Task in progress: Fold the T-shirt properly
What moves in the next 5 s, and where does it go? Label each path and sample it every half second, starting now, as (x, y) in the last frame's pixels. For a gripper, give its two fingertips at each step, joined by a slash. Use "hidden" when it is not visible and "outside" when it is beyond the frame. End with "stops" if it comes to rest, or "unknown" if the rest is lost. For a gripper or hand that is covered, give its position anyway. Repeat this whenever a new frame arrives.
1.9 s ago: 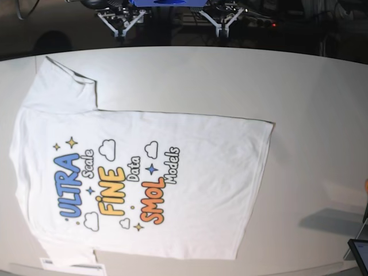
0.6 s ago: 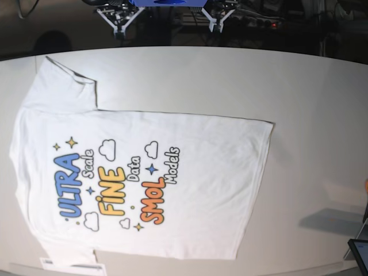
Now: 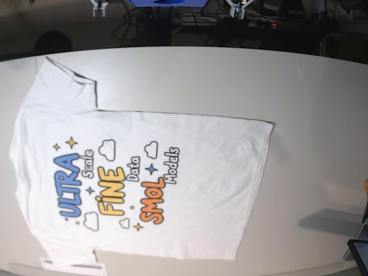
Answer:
robot's left gripper: (225, 3)/(225, 3) (252, 18)/(252, 18) (272, 51)/(272, 51) (302, 86)/(302, 86) (303, 93)/(303, 93) (304, 92)/(303, 92) (304, 94)/(304, 94) (304, 94)/(304, 94) (294, 103)/(283, 105) (287, 108)/(268, 112) (287, 117)/(271, 125)
robot's right gripper: outside (76, 14)/(76, 14) (27, 51)/(27, 51) (20, 80)/(20, 80) (34, 72)/(14, 66) (48, 72)/(33, 65) (59, 78)/(43, 72) (59, 74)/(58, 74) (59, 74)/(59, 74) (59, 74)/(58, 74) (62, 75)/(62, 75)

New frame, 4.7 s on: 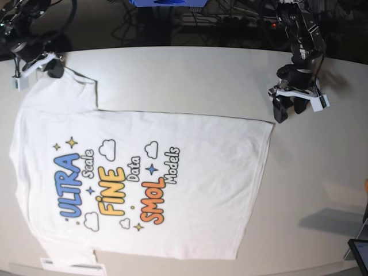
white printed T-shirt: (132, 174) (133, 174) (133, 174) (134, 173) (135, 171) (139, 163) (140, 159) (141, 158) (143, 164) (144, 174) (145, 179)
robot's left gripper: (291, 109)/(275, 116) (277, 125)/(261, 133) (259, 133)/(245, 139) (250, 130)/(250, 130) (253, 122)/(252, 122) (254, 103)/(254, 103) (255, 92)/(255, 93) (255, 95)/(254, 95) (252, 109)/(252, 109) (269, 129)/(268, 129) (275, 141)/(275, 141)
robot's right gripper: (59, 74)/(58, 73) (62, 75)/(62, 75) (62, 75)/(62, 75) (62, 75)/(62, 75) (49, 77)/(48, 77) (45, 71)/(44, 71) (43, 68)/(42, 68) (33, 86)/(32, 87) (24, 110)/(23, 110) (34, 129)/(33, 129) (38, 141)/(37, 142)

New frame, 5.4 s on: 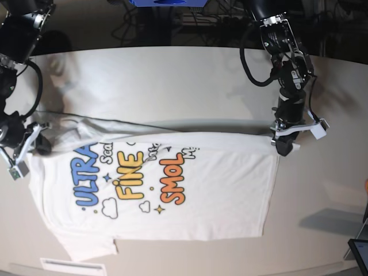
white printed T-shirt: (146, 183) (146, 184) (146, 184) (146, 184) (146, 184) (145, 183) (145, 181) (144, 177) (144, 177) (144, 177) (150, 168)
robot's left gripper: (278, 154)/(278, 154) (270, 164)/(270, 164) (269, 179)/(262, 191) (280, 161)/(272, 162) (281, 154)/(281, 154) (271, 155)/(271, 155) (269, 141)/(269, 141) (286, 120)/(286, 120) (281, 154)/(281, 154) (254, 151)/(254, 151) (284, 127)/(283, 127)
robot's right gripper: (47, 150)/(47, 150) (57, 163)/(56, 163) (65, 177)/(47, 182) (63, 146)/(55, 152) (71, 139)/(70, 139) (61, 142)/(60, 142) (62, 133)/(61, 133) (59, 126)/(59, 126) stops

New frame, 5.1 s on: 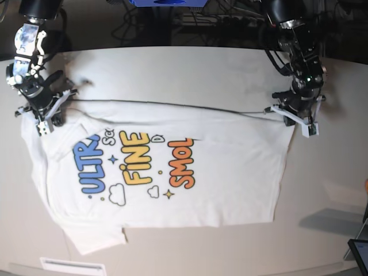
white printed T-shirt: (152, 166) (150, 158) (149, 150) (147, 143) stops
robot's left gripper: (285, 120)/(285, 120) (289, 94)/(289, 94) (306, 74)/(305, 74) (307, 91)/(307, 91) (280, 112)/(280, 112) (290, 106)/(290, 106) (293, 113)/(293, 113) (301, 112)/(301, 112) (307, 109)/(306, 109) stops
robot's right gripper: (59, 122)/(59, 122) (56, 111)/(55, 111) (50, 103)/(50, 103) (49, 101)/(49, 101) (49, 104)/(48, 104) (58, 103)/(47, 107) (70, 88)/(53, 93) (80, 91)/(64, 97) (72, 96)/(68, 98) (70, 100)/(69, 100) (87, 111)/(86, 111)

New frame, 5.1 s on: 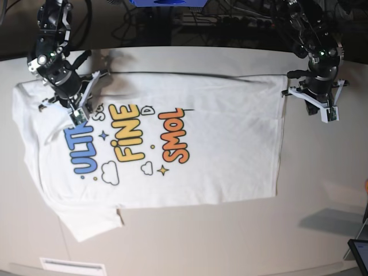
white printed T-shirt: (147, 143) (147, 143) (147, 143) (147, 143) (147, 143) (154, 140) (159, 139) (159, 138) stops
robot's left gripper: (306, 109)/(306, 109) (307, 109)/(306, 109) (306, 108)/(306, 108) (292, 111)/(292, 111) (275, 112)/(275, 112) (272, 107)/(272, 107) (287, 100)/(287, 100) (288, 105)/(288, 105) (289, 105)/(289, 105) (292, 105)/(292, 105) (307, 133)/(307, 133)
robot's right gripper: (88, 112)/(87, 112) (98, 120)/(97, 120) (102, 130)/(88, 137) (49, 107)/(49, 107) (33, 101)/(32, 101) (38, 94)/(37, 94) (40, 92)/(39, 92) (40, 89)/(39, 89) (43, 81)/(42, 81) (38, 90)/(38, 90) (14, 138)/(13, 138)

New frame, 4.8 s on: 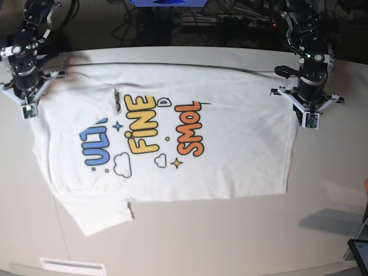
robot's left gripper: (300, 119)/(300, 119) (316, 160)/(316, 160) (316, 178)/(316, 178) (314, 171)/(314, 171) (313, 171)/(313, 171) (319, 164)/(319, 164) (319, 163)/(319, 163) (318, 174)/(302, 175) (304, 183)/(287, 189) (289, 184)/(273, 190) (284, 186)/(270, 191)
robot's right gripper: (33, 103)/(32, 103) (33, 182)/(31, 183) (58, 210)/(52, 211) (49, 211)/(28, 206) (62, 195)/(42, 189) (69, 193)/(49, 189) (66, 190)/(60, 189) (65, 189)/(63, 188) stops

